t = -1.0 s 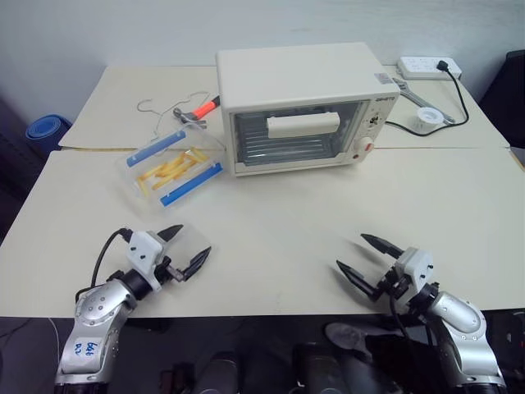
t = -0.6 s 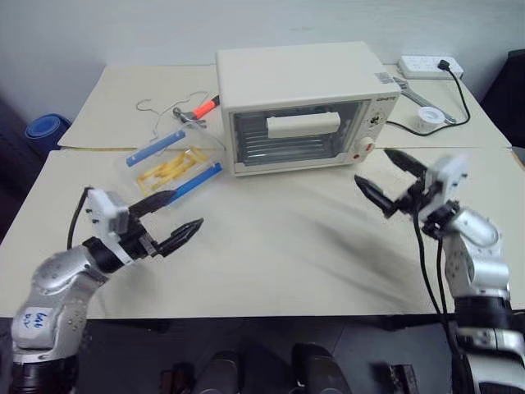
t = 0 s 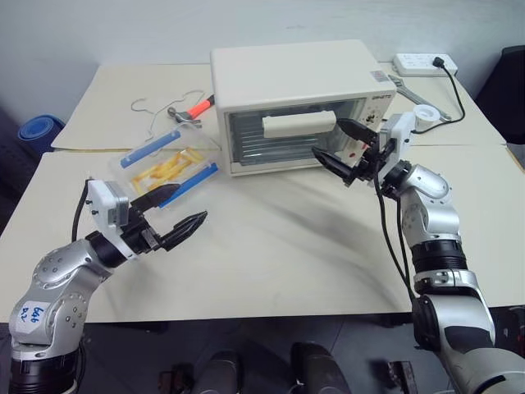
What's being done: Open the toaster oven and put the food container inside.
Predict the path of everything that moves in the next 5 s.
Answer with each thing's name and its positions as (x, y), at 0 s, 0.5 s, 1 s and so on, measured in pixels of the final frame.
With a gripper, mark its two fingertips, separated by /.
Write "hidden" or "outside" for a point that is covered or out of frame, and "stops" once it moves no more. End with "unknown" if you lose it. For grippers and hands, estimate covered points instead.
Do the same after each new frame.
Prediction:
glass toaster oven door: (293, 134) (297, 160) (302, 188) (299, 197) (299, 197) (294, 197) (290, 197) (291, 196) (301, 197) stops
clear food container with blue clips and fries: (167, 167) (165, 167) (171, 166) (172, 167) (171, 167) (165, 167) (161, 170) (153, 196) (238, 182) (287, 178) (277, 199)
left gripper: (180, 185)/(208, 212) (183, 171)/(204, 188) (262, 175)/(265, 179) (227, 218)/(237, 221) (94, 226)/(126, 231) (131, 178)/(131, 184) (139, 185)/(138, 190) (111, 196)/(110, 203) (193, 181)/(193, 187) (245, 168)/(246, 174) (245, 169)/(245, 174)
right gripper: (336, 120)/(312, 148) (331, 168)/(312, 200) (341, 202)/(323, 233) (385, 209)/(361, 240) (349, 188)/(329, 229) (340, 182)/(322, 222) (338, 190)/(319, 228) (336, 195)/(317, 232) (346, 201)/(323, 237) (353, 205)/(329, 239) (356, 203)/(330, 236)

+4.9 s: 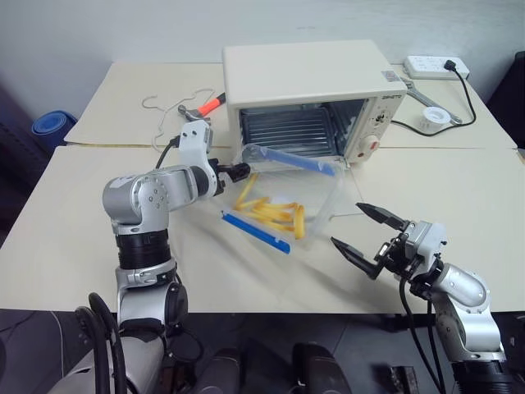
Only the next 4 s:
glass toaster oven door: (303, 195) (301, 194) (299, 194) (296, 194) (292, 194) (296, 194) (298, 194) (296, 194) (290, 194)
clear food container with blue clips and fries: (281, 198) (263, 205) (290, 190) (285, 185) (281, 181) (287, 179) (290, 166) (288, 137) (280, 131)
left gripper: (249, 167)/(249, 173) (230, 173)/(229, 179) (244, 167)/(244, 173) (246, 148)/(246, 154) (247, 129)/(248, 135) (246, 180)/(248, 184) (258, 204)/(259, 208) (258, 163)/(260, 166) (227, 179)/(235, 188)
right gripper: (356, 204)/(331, 237) (355, 199)/(330, 233) (354, 204)/(329, 237) (359, 207)/(334, 238) (365, 209)/(339, 239) (336, 217)/(324, 232) (314, 199)/(313, 202) (306, 165)/(305, 168) (336, 177)/(334, 180)

